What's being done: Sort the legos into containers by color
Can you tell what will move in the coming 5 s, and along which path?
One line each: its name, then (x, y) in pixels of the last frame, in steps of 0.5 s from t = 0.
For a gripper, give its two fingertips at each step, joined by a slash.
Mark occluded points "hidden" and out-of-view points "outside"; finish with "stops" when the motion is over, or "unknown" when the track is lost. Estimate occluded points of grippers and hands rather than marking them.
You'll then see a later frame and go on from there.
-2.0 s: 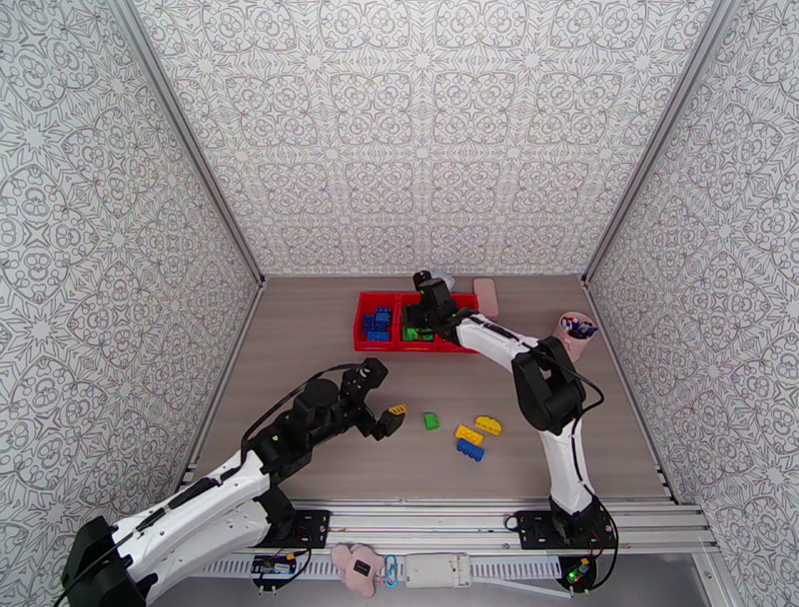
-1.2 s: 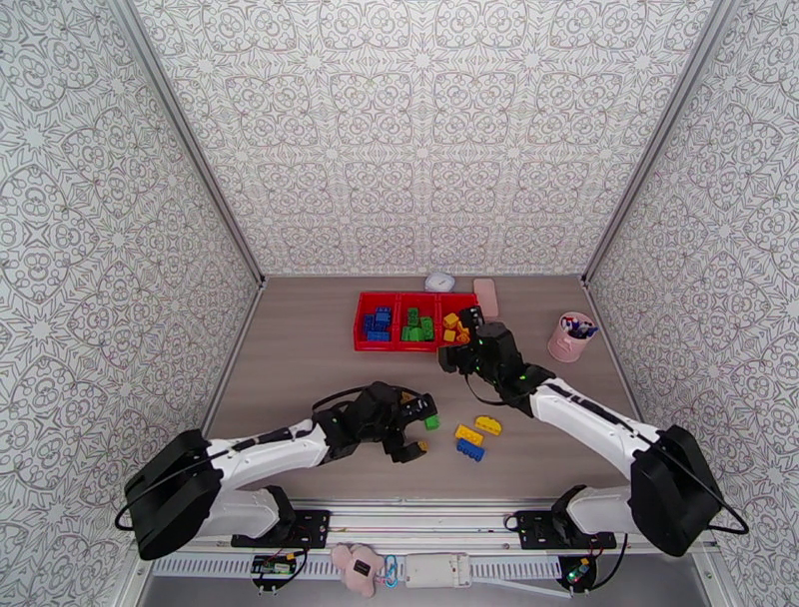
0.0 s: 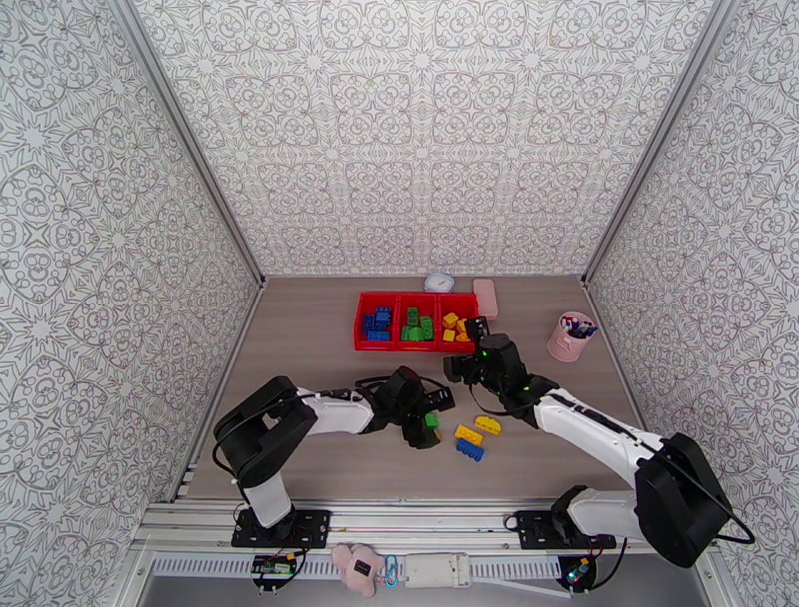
small green lego brick: (431, 421) (429, 414) (425, 404) (415, 381) (405, 363) (409, 347) (413, 331) (412, 320) stops
left gripper: (439, 436)/(427, 408) (436, 425)/(426, 406) (432, 411)/(424, 398) (428, 389)/(417, 374) (421, 368)/(407, 355) (423, 349)/(409, 339) (425, 329)/(410, 324) (428, 309)/(399, 306) (422, 364)/(387, 332) (417, 407)/(390, 367) (418, 411)/(394, 369)
right gripper: (447, 360)/(491, 348) (447, 359)/(492, 348) (447, 359)/(492, 349) (443, 365)/(485, 352) (434, 372)/(468, 357) (438, 373)/(475, 358) (442, 374)/(482, 359) (447, 377)/(489, 362) (458, 393)/(497, 379) (466, 405)/(502, 398) (466, 418)/(501, 416)

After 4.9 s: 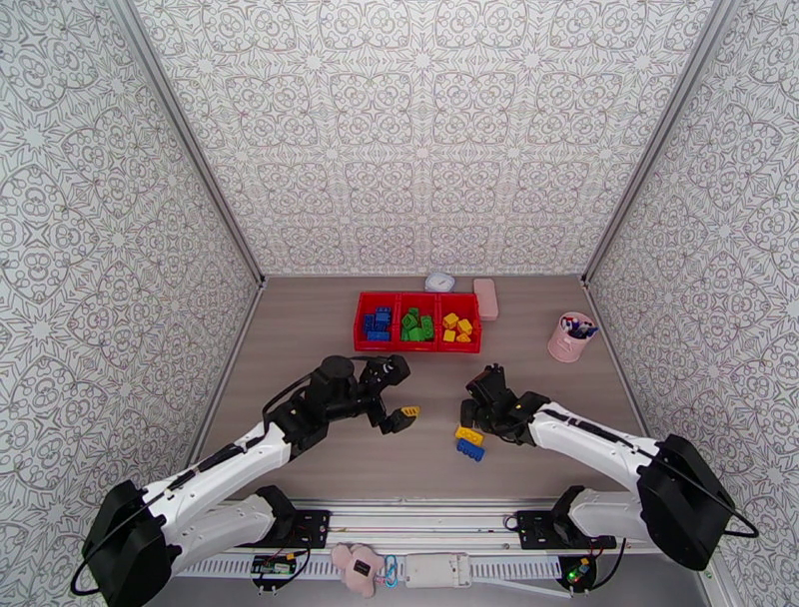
left gripper: (418, 411)/(393, 368) (418, 413)/(395, 371) (418, 415)/(395, 371) (418, 415)/(395, 371) (418, 414)/(394, 371) (416, 411)/(390, 368) (406, 391)/(372, 354) (400, 384)/(365, 348) (401, 390)/(369, 351) (402, 399)/(374, 357) (400, 415)/(379, 367)
right gripper: (466, 417)/(502, 415) (469, 423)/(499, 423) (473, 423)/(497, 427) (468, 425)/(492, 424) (467, 425)/(489, 420) (467, 413)/(488, 407) (452, 362)/(473, 357) (450, 322)/(471, 319) (454, 317)/(483, 314) (455, 332)/(493, 329) (448, 401)/(485, 397)

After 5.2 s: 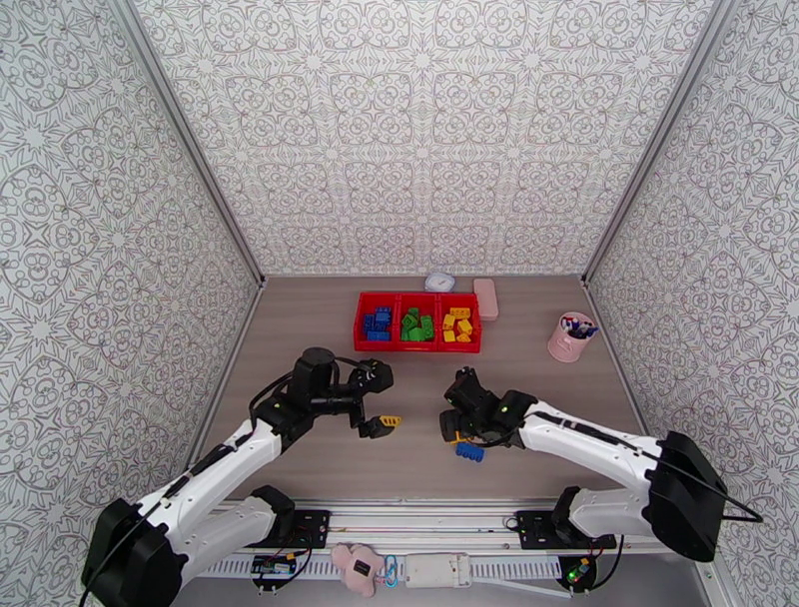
rectangular yellow lego brick: (461, 435) hidden hidden hidden hidden hidden (460, 322) stops
long blue lego brick: (469, 452) (469, 452) (469, 452) (469, 452) (469, 452) (469, 452) (469, 452) (470, 452) (470, 452) (457, 432) (424, 383)
left gripper: (399, 421)/(381, 371) (398, 426)/(381, 376) (399, 426)/(382, 376) (408, 429)/(393, 374) (425, 431)/(410, 374) (443, 433)/(427, 376) (457, 448)/(446, 389) (467, 471)/(468, 421) (470, 463)/(472, 436) (459, 440)/(459, 424) (428, 392)/(421, 377)
right gripper: (444, 428)/(482, 423) (443, 438)/(476, 432) (445, 438)/(474, 431) (446, 402)/(474, 396) (449, 350)/(476, 347) (452, 312)/(478, 311) (454, 316)/(489, 313) (471, 326)/(511, 324) (479, 331)/(521, 330) (474, 335)/(516, 331) (452, 338)/(494, 327)

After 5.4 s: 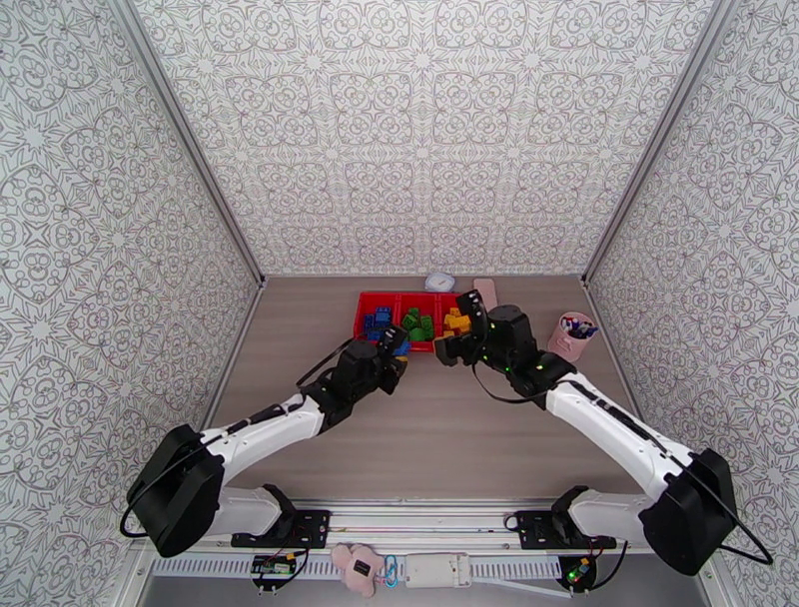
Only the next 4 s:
long blue lego brick: (399, 347) hidden hidden (383, 321) stops
left gripper: (406, 357)/(393, 342) (397, 342)/(384, 332) (388, 325)/(374, 321) (390, 318)/(357, 316) (359, 346)/(313, 339) (337, 358)/(288, 352) (323, 352)/(274, 351) (316, 347)/(268, 348) (316, 347)/(268, 348)
right gripper: (436, 340)/(477, 325) (420, 344)/(458, 326) (404, 348)/(437, 327) (412, 348)/(450, 328) (461, 346)/(512, 335) (492, 347)/(544, 340) (510, 347)/(559, 342) (518, 347)/(566, 344) (518, 347)/(567, 345)

